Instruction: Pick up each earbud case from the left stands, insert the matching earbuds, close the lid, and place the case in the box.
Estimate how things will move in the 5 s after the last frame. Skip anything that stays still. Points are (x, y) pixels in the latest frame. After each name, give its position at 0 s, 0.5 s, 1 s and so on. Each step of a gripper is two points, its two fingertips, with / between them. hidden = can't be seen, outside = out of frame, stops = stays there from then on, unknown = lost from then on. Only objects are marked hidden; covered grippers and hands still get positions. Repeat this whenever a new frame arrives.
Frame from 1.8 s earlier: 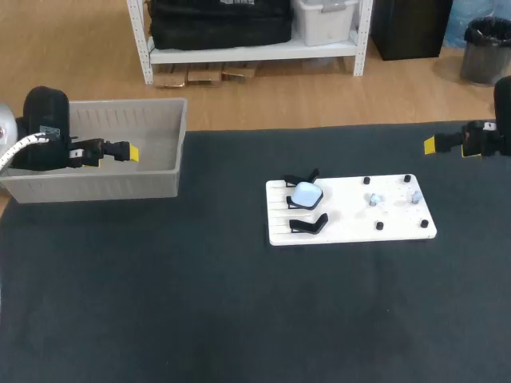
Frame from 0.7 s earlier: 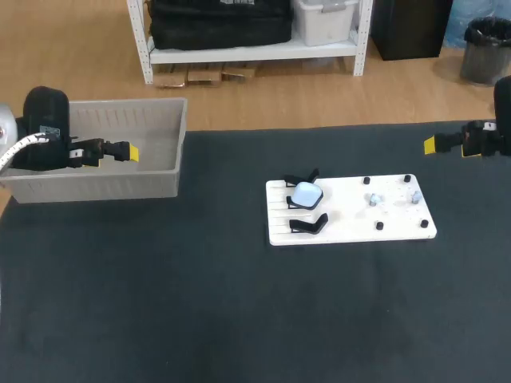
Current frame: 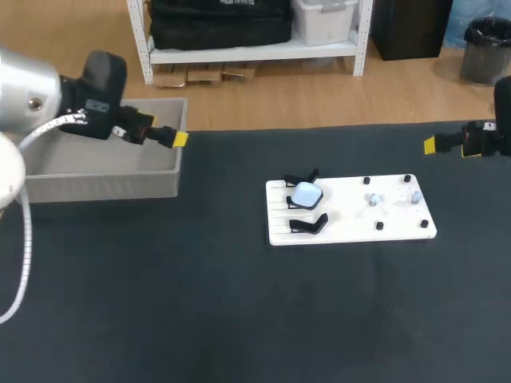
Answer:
robot's left gripper: (155, 121)/(184, 139) (204, 127)/(216, 160) (243, 149)/(247, 183) (259, 165)/(263, 195) (272, 174)/(275, 205) (287, 182)/(291, 212) (293, 184)/(295, 206) (298, 190)/(298, 205) (301, 191)/(302, 206) (303, 192)/(304, 205) (304, 195)/(305, 202)

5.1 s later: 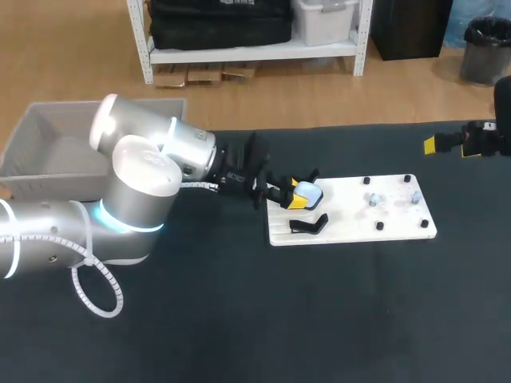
light blue earbud case: (307, 195) (307, 180) (311, 168) (311, 168) (318, 166) (328, 167) (334, 168) (332, 172) stops
robot's left gripper: (305, 195)/(305, 202) (305, 180)/(306, 188) (310, 166)/(311, 176) (310, 167)/(310, 177) (316, 162)/(317, 172) (328, 167)/(329, 176) (334, 168)/(335, 177) (333, 172)/(334, 181) stops
robot's right gripper: (428, 151)/(463, 154) (428, 151)/(463, 154) (428, 151)/(463, 154) (428, 151)/(463, 154) (423, 153)/(457, 159) (410, 175)/(442, 174) (375, 191)/(408, 186) (356, 190)/(391, 188) (344, 191)/(379, 188) (338, 187)/(373, 186) (335, 184)/(370, 183)

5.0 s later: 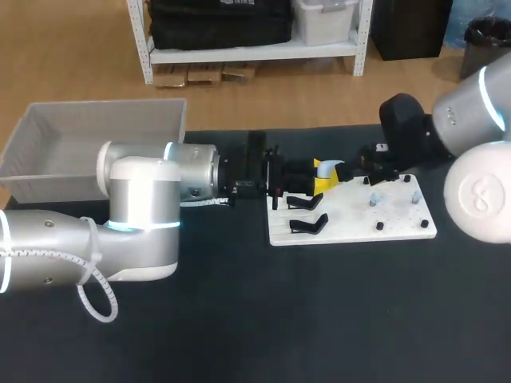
robot's right gripper: (335, 184)/(370, 183) (335, 182)/(371, 182) (336, 175)/(372, 175) (354, 159)/(389, 156) (414, 180)/(454, 169) (418, 195)/(441, 187) (411, 204)/(433, 196) (410, 204)/(431, 197) (412, 202)/(429, 197) (417, 201)/(425, 199) (418, 196)/(425, 194)

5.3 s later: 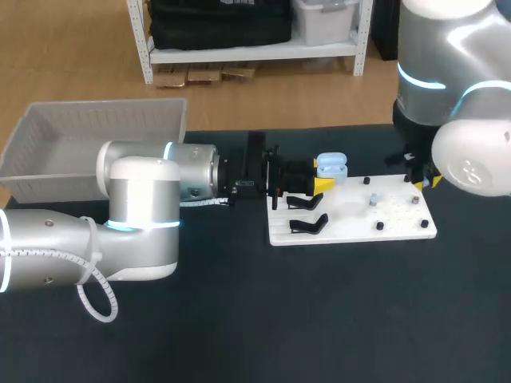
light blue earbud: (426, 184) (410, 172) (398, 168) (373, 168) (363, 162) (352, 158) (342, 157) (339, 159) (338, 160) stops
robot's right gripper: (422, 188)/(430, 186) (407, 178)/(416, 175) (399, 173)/(409, 172) (368, 173)/(377, 175) (363, 167)/(372, 169) (351, 161)/(360, 164) (343, 160)/(351, 163) (339, 161)/(347, 163) (338, 162)/(346, 165) stops

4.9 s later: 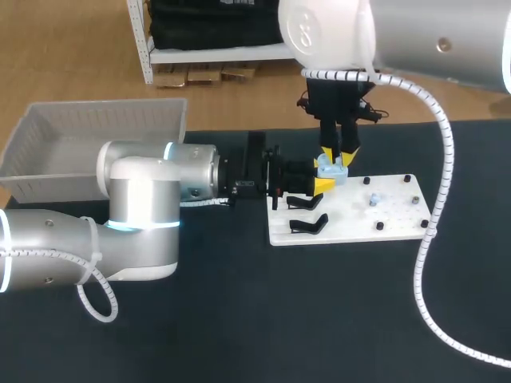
light blue earbud case: (332, 169) (332, 169) (332, 169) (332, 169) (330, 175) (323, 187) (319, 190) stops
light blue earbud: (339, 163) (338, 167) (338, 168) (339, 169) (336, 175) (329, 186) (325, 189) stops
robot's left gripper: (333, 172)/(334, 182) (333, 172)/(334, 181) (333, 172)/(333, 181) (333, 172)/(333, 181) (334, 177)/(335, 186) (322, 191)/(322, 201) stops
robot's right gripper: (339, 165)/(347, 167) (339, 169)/(346, 171) (347, 150)/(366, 156) (385, 159)/(408, 164) (394, 177)/(419, 186) (384, 190)/(406, 197) (369, 196)/(391, 203) (371, 198)/(389, 202) (373, 199)/(388, 202) (373, 201)/(387, 204) (374, 201)/(382, 203)

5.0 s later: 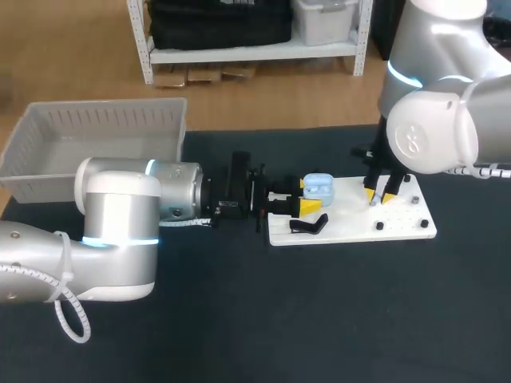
light blue earbud: (376, 199) (380, 182) (380, 156) (366, 161) (340, 163) (315, 169) (312, 177) (312, 182) (313, 183) stops
robot's right gripper: (374, 201)/(382, 203) (378, 185)/(386, 187) (378, 159)/(388, 161) (369, 162)/(379, 163) (336, 173)/(346, 171) (310, 172)/(319, 170) (308, 183)/(318, 181) (310, 184)/(319, 182) (310, 185)/(320, 184) stops

